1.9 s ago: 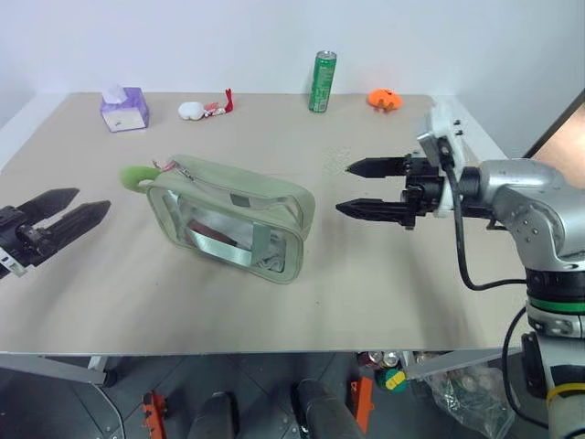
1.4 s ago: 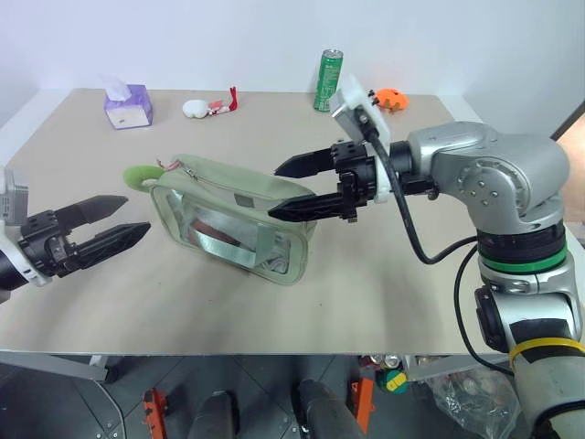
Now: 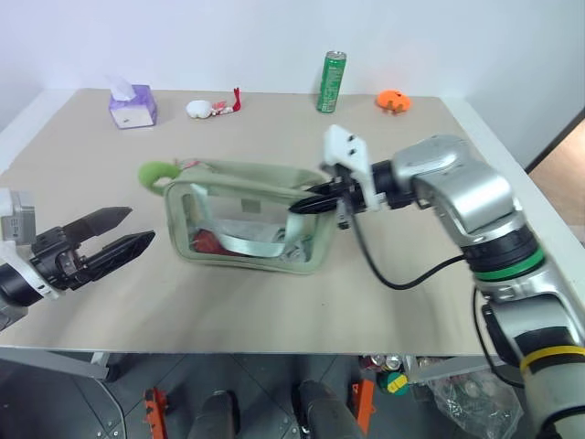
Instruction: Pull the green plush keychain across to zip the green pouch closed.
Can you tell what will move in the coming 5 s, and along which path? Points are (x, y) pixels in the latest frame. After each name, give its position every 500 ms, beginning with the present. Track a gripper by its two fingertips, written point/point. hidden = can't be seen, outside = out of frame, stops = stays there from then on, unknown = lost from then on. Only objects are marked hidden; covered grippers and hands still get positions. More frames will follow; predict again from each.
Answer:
green zip pouch with clear window: (250, 217) (274, 227) (278, 230) stops
green plush ring keychain: (160, 177) (182, 197) (190, 213) (190, 215) (190, 215) (189, 213) (191, 206) (202, 188) (234, 188) (267, 187) (285, 187)
left gripper: (133, 209)/(155, 232) (128, 209)/(151, 230) (130, 208)/(153, 229) (150, 203)/(171, 221) (171, 204)/(188, 219) (186, 209)/(189, 214) (184, 201)/(188, 205) (193, 174)/(198, 181) (221, 163)/(227, 185) (248, 153)/(255, 188) (256, 150)/(264, 196)
right gripper: (300, 193)/(288, 209) (318, 194)/(311, 215) (316, 197)/(316, 234) (332, 190)/(334, 235) (336, 191)/(337, 238) (345, 177)/(345, 226) (343, 178)/(343, 227) (341, 181)/(341, 230) stops

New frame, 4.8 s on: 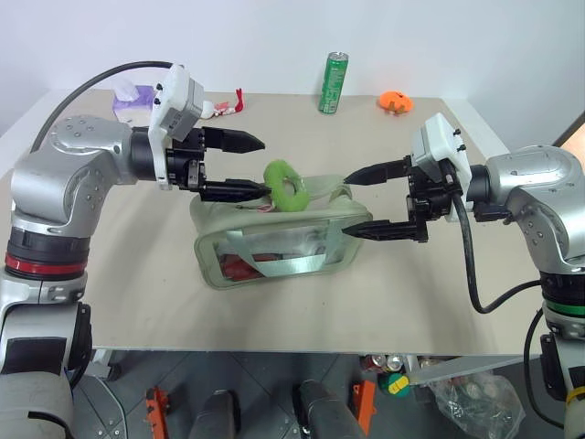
left gripper: (265, 146)/(271, 190) (231, 160)/(241, 203) (195, 183)/(209, 221) (191, 222)/(205, 255) (207, 232)/(217, 247) (212, 236)/(217, 241) stops
right gripper: (343, 181)/(342, 230) (346, 189)/(342, 238) (348, 196)/(343, 246) (346, 196)/(342, 245) (346, 197)/(342, 246) (345, 184)/(340, 233) (332, 138)/(323, 186) (301, 153)/(293, 200) (291, 158)/(284, 198) (282, 155)/(278, 169) (281, 157)/(278, 165)

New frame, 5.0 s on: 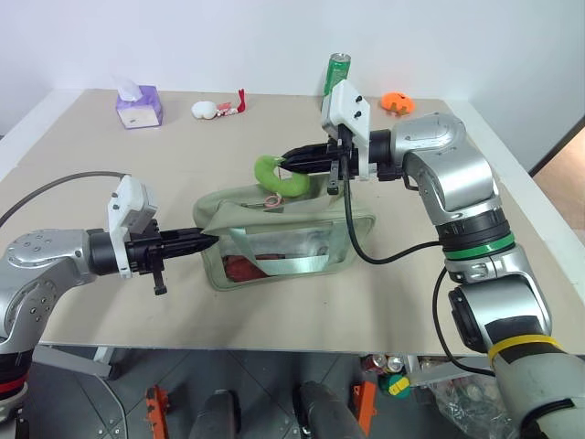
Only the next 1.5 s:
right gripper: (281, 157)/(278, 165) (316, 182)/(314, 189) (354, 216)/(353, 223) (369, 230)/(368, 236)

